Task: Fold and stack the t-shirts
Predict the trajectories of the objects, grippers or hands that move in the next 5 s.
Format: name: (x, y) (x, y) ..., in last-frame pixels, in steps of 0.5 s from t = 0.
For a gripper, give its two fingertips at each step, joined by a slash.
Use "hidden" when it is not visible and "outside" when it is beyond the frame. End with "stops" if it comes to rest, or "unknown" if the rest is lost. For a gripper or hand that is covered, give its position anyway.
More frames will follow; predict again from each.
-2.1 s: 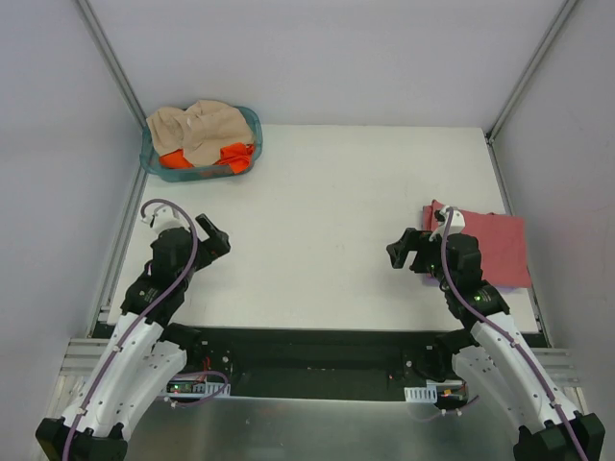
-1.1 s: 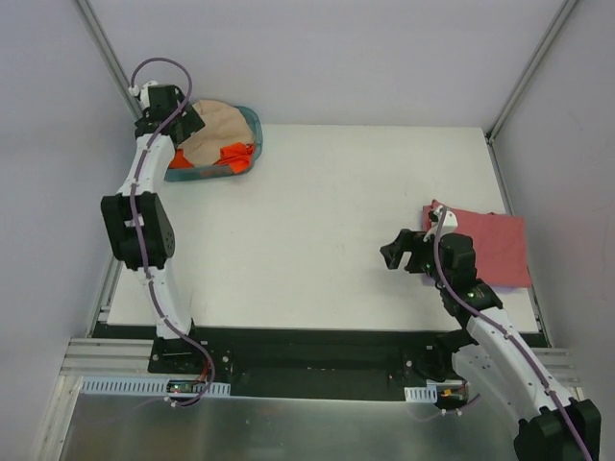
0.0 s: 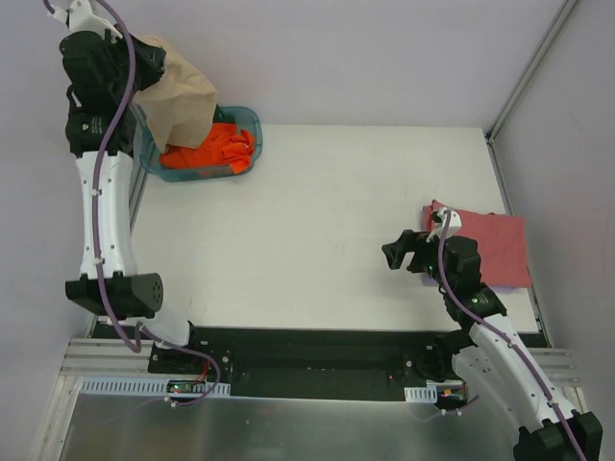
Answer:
tan t-shirt: (176, 94) (231, 138) (302, 204) (287, 247) (287, 247) (287, 247) (287, 247) (288, 246) (285, 245) (282, 243) (380, 279)
robot's left gripper: (162, 50)/(163, 49) (196, 49)/(197, 48) (243, 139)/(244, 138) (200, 248)/(226, 227) (203, 280)/(219, 263) (214, 272)/(220, 265) (217, 266)/(218, 266) (213, 251)/(213, 251) (211, 247)/(211, 247) (186, 186)/(186, 185) (169, 172)/(183, 161)
robot's right gripper: (383, 246)/(411, 244) (382, 247)/(409, 245) (382, 247)/(410, 245) (378, 254)/(406, 253) (344, 303)/(372, 294) (334, 310)/(364, 300) (324, 309)/(351, 299) (323, 314)/(347, 304) (342, 310)/(346, 309) (392, 235)/(392, 235) (441, 205)/(441, 205)

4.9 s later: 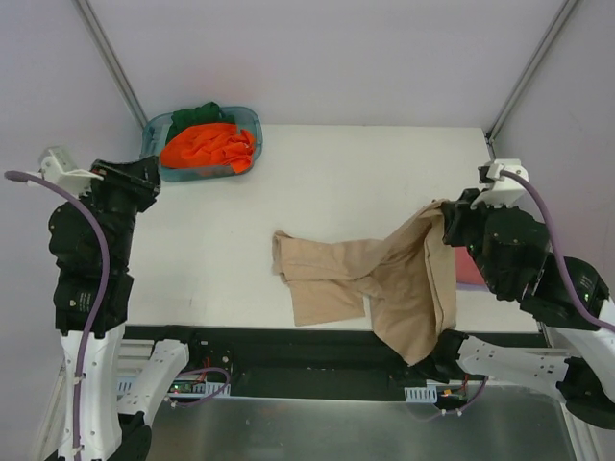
tan t-shirt: (380, 278) (382, 286) (384, 287) (386, 287) (386, 287) (365, 275) (328, 252) (299, 158) (317, 122) (308, 186) (309, 223)
robot's left gripper: (152, 159)/(158, 154) (266, 265)/(291, 255) (292, 275)/(312, 267) (303, 277)/(319, 270) (310, 268)/(326, 262) (319, 265)/(320, 264) (245, 163)/(246, 163) (177, 38)/(178, 37) outside (213, 205)/(214, 205) (214, 251)/(214, 250)
robot's right gripper: (444, 202)/(444, 202) (433, 231)/(433, 231) (432, 238)/(432, 238) (433, 240)/(433, 240) (435, 241)/(435, 241) (436, 243)/(436, 243) (458, 207)/(458, 207) (479, 124)/(479, 124) (475, 51)/(475, 51) (435, 215)/(435, 215) (410, 273)/(410, 273)

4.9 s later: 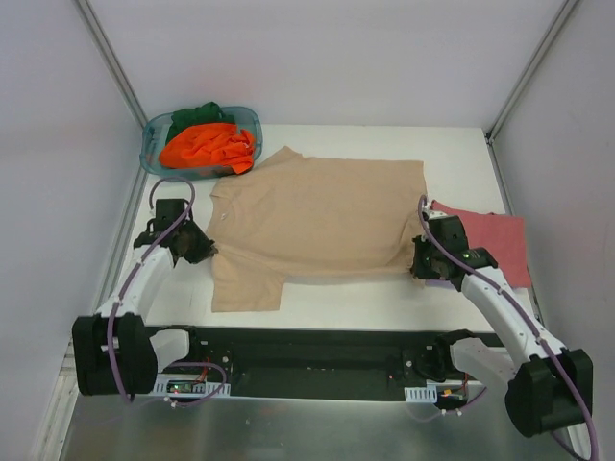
tan t-shirt: (309, 223) (309, 225) (309, 226) (309, 226) (309, 227) (309, 231) (308, 233) (308, 234) (308, 235) (311, 249) (312, 253)
robot's left gripper: (214, 250)/(215, 249) (203, 257)/(218, 243) (194, 269)/(217, 245) (208, 307)/(223, 285) (216, 302)/(216, 302) (206, 299)/(207, 298) (206, 304)/(206, 303) (207, 301)/(207, 301) (204, 302)/(204, 301) (199, 309)/(199, 308) (212, 288)/(212, 287)
robot's right gripper: (413, 271)/(413, 271) (391, 289)/(409, 290) (391, 272)/(422, 276) (401, 273)/(431, 284) (406, 276)/(436, 290) (409, 292)/(438, 309) (414, 305)/(429, 315) (416, 302)/(427, 311) (427, 302)/(427, 302) (441, 320)/(441, 320) (437, 311)/(437, 311)

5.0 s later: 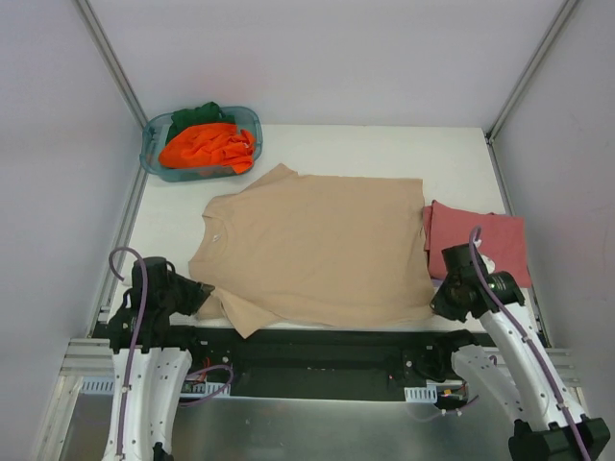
tan t-shirt: (312, 253) (312, 240) (313, 236) (313, 231) (313, 230) (309, 237) (295, 261) stops
robot's left gripper: (212, 287)/(212, 286) (211, 244)/(212, 243) (219, 212)/(219, 211) (231, 206)/(255, 187) (222, 239)/(247, 220) (216, 261)/(238, 238) (190, 293)/(211, 265) (225, 290)/(246, 269) (234, 289)/(242, 281) (246, 274)/(247, 274) (274, 263)/(276, 262)
robot's right gripper: (437, 310)/(437, 310) (435, 265)/(435, 265) (431, 240)/(432, 240) (422, 222)/(444, 233) (379, 247)/(409, 253) (373, 268)/(402, 273) (368, 297)/(397, 302) (371, 293)/(401, 299) (373, 293)/(403, 299) (375, 293)/(405, 300) (381, 293)/(411, 301)

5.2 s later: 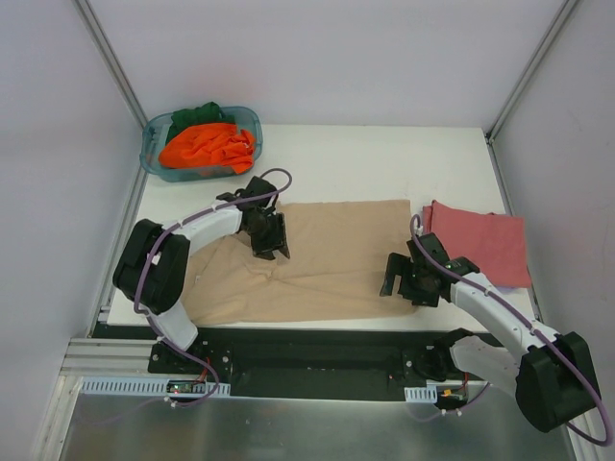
robot's left gripper: (276, 258)/(289, 255) (257, 201)/(289, 196) (252, 204)/(269, 202) (255, 199)/(256, 199) (244, 183)/(244, 183) (258, 171)/(258, 171) (263, 184)/(264, 184) (262, 245)/(263, 245) (240, 271)/(264, 265) (223, 266)/(236, 259) (226, 263)/(234, 258)
robot's right gripper: (382, 293)/(412, 301) (385, 293)/(416, 300) (387, 293)/(418, 299) (390, 294)/(421, 300) (393, 296)/(424, 303) stops

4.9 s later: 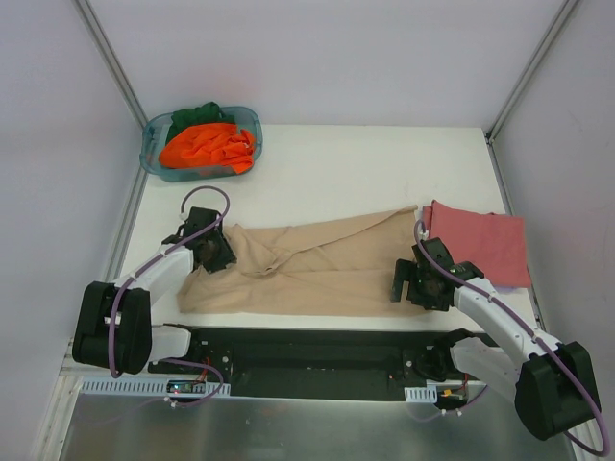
tan t-shirt: (305, 270) (307, 266) (307, 265) (305, 260) (305, 252) (306, 253) (306, 253) (306, 253) (306, 255) (307, 259) (307, 265)
robot's left gripper: (226, 264)/(234, 259) (232, 253)/(234, 252) (236, 230)/(237, 230) (253, 180)/(254, 179) (243, 148)/(244, 148) (236, 167)/(237, 167) (235, 174)/(236, 173) (235, 174)/(235, 174) (231, 181)/(232, 181) (220, 206)/(220, 205) (218, 240)/(219, 239)
robot's right gripper: (393, 299)/(425, 306) (393, 299)/(425, 306) (394, 299)/(425, 305) (395, 256)/(427, 264) (395, 206)/(426, 213) (399, 186)/(427, 196) (404, 193)/(421, 200) (413, 203)/(419, 205) (419, 204)/(419, 204) (424, 204)/(424, 204) (426, 214)/(426, 214)

